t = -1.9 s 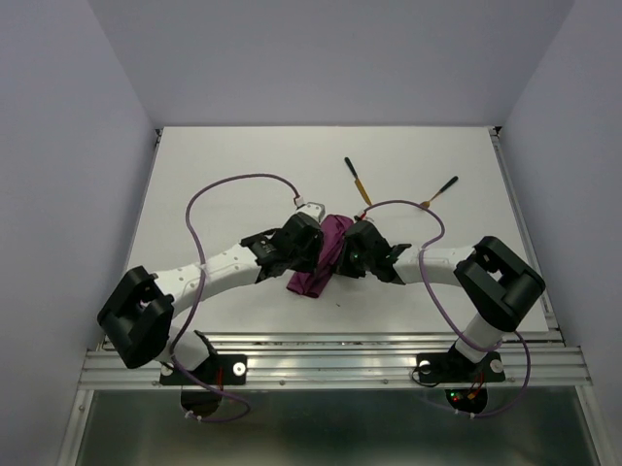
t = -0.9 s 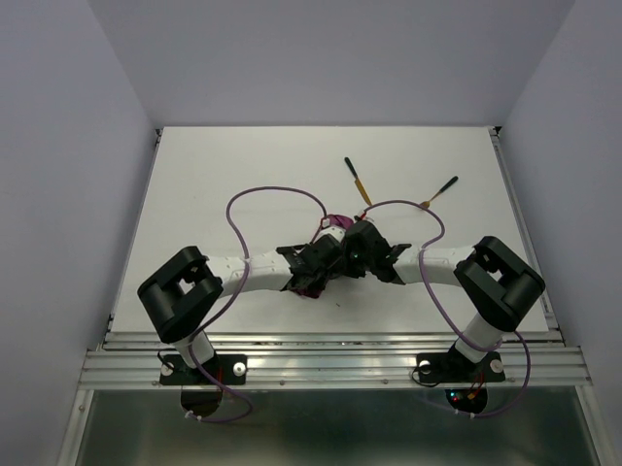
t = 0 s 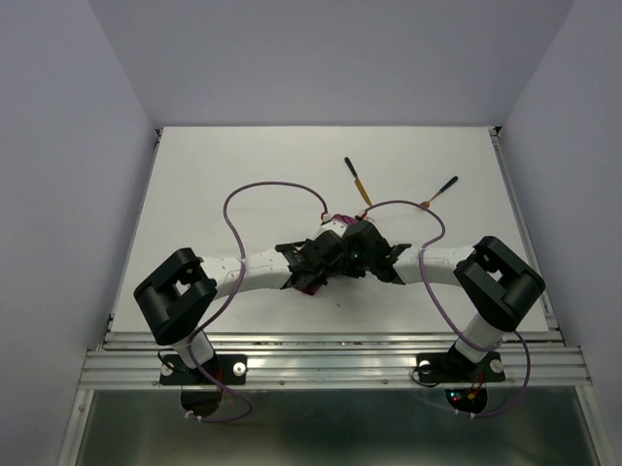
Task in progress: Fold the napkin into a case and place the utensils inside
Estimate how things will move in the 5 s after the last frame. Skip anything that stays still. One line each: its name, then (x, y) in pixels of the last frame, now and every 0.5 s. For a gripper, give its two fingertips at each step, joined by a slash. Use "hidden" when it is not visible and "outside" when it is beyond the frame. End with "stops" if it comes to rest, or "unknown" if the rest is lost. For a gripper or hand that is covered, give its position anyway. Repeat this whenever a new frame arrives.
robot's left gripper: (318, 271)/(318, 271) (322, 268)/(322, 268) (328, 272)/(328, 272) (332, 274)/(332, 274) (335, 273)/(336, 274) (331, 267)/(336, 269) (321, 268)/(333, 273) (323, 271)/(330, 275) (323, 273)/(326, 275) (324, 274)/(324, 274) (336, 275)/(336, 275)
robot's right gripper: (331, 268)/(331, 268) (331, 268)/(331, 268) (331, 268)/(331, 268) (334, 267)/(339, 268) (341, 265)/(351, 269) (346, 257)/(356, 262) (344, 260)/(356, 265) (340, 262)/(352, 267) (336, 261)/(347, 266) (338, 263)/(338, 263) (338, 263)/(338, 263)

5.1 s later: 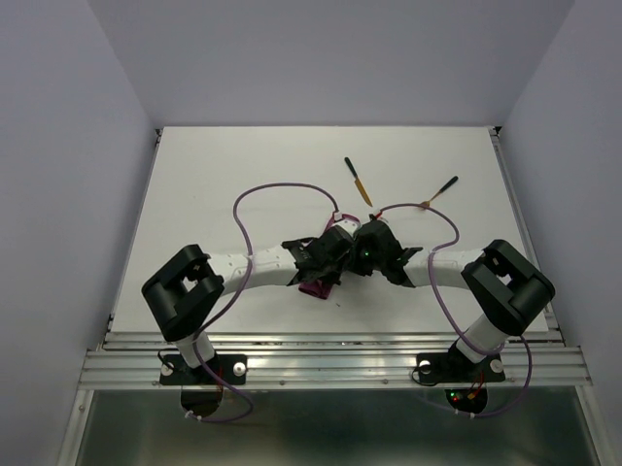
robot's left gripper: (337, 274)/(337, 274) (320, 265)/(332, 271) (321, 272)/(331, 277) (323, 277)/(323, 277) (329, 277)/(329, 277) (333, 277)/(333, 277) (334, 281)/(334, 281) (334, 279)/(334, 279) (335, 276)/(335, 276) stops
robot's right gripper: (338, 263)/(338, 263) (338, 263)/(338, 263) (338, 263)/(338, 263) (338, 263)/(338, 263) (338, 263)/(338, 263) (338, 263)/(338, 263) (337, 258)/(348, 264) (333, 258)/(345, 265) (339, 262)/(354, 270) (329, 262)/(340, 267) (334, 267)/(336, 268)

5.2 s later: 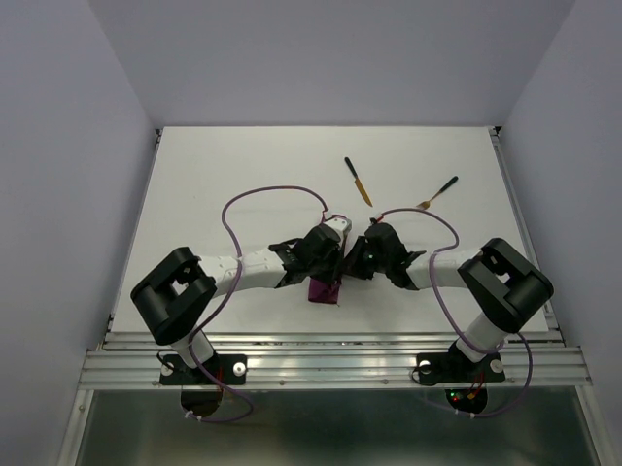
robot's left gripper: (337, 273)/(337, 273) (322, 258)/(329, 260) (325, 273)/(325, 273) (312, 276)/(317, 276) (315, 282)/(316, 282) (318, 284)/(318, 284) (319, 262)/(319, 262) (330, 286)/(330, 286) (332, 295)/(332, 295) (328, 259)/(328, 259) (328, 245)/(328, 245)
robot's right gripper: (335, 268)/(335, 268) (334, 268)/(334, 268) (328, 264)/(336, 268) (326, 272)/(335, 276) (325, 276)/(331, 279) (330, 279)/(330, 279) stops

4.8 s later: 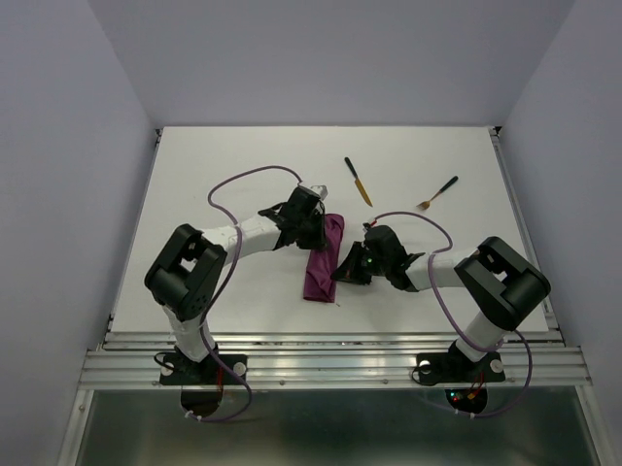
purple cloth napkin: (325, 258) (325, 258) (326, 258) (326, 258) (329, 255) (332, 254) stops
robot's left gripper: (327, 247)/(327, 247) (333, 242)/(333, 242) (331, 235)/(331, 235) (323, 263)/(323, 263) (331, 257)/(331, 257) (338, 251)/(338, 251) (347, 246)/(347, 246) stops
robot's right gripper: (332, 276)/(332, 276) (333, 276)/(333, 276) (333, 276)/(333, 276) (333, 276)/(333, 276) (332, 275)/(332, 275) (332, 275)/(332, 275) (333, 274)/(333, 274) (333, 272)/(336, 273) (362, 253)/(363, 253) (360, 226)/(360, 226) (360, 224)/(360, 224)

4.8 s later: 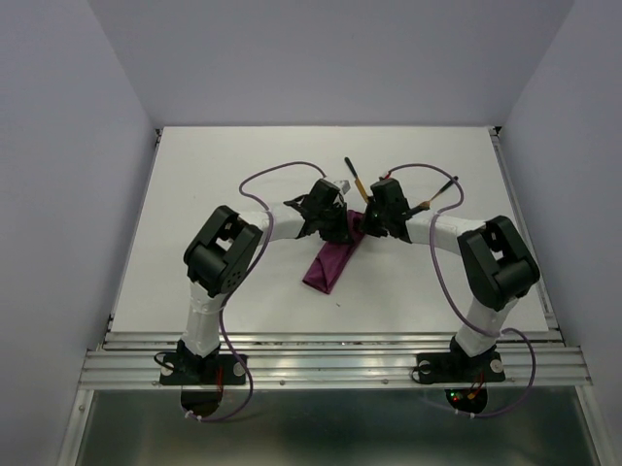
robot's left gripper: (351, 241)/(351, 241) (349, 242)/(349, 242) (349, 242)/(349, 242) (347, 240)/(347, 240) (352, 219)/(352, 219) (350, 227)/(350, 227) stops
robot's right gripper: (358, 228)/(358, 228) (360, 223)/(360, 223) (362, 222)/(362, 222) (362, 226)/(362, 226) (362, 226)/(362, 226) (362, 226)/(362, 226) (358, 214)/(358, 214) (357, 221)/(357, 221) (358, 212)/(358, 212) (363, 213)/(368, 214) (364, 216)/(369, 217)

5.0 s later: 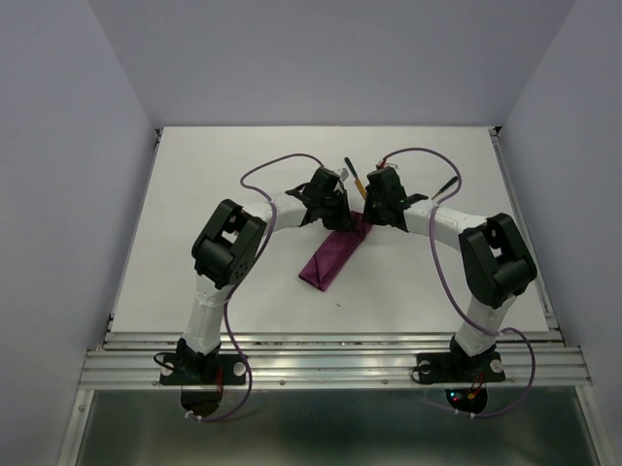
robot's right gripper: (364, 216)/(369, 217) (363, 220)/(369, 220) (364, 220)/(368, 221) (364, 224)/(369, 225) (367, 225)/(371, 225) (366, 226)/(371, 227) (369, 229)/(369, 229) (368, 227)/(368, 227) (364, 232)/(364, 232) (363, 221)/(369, 221) (374, 223)/(374, 223)

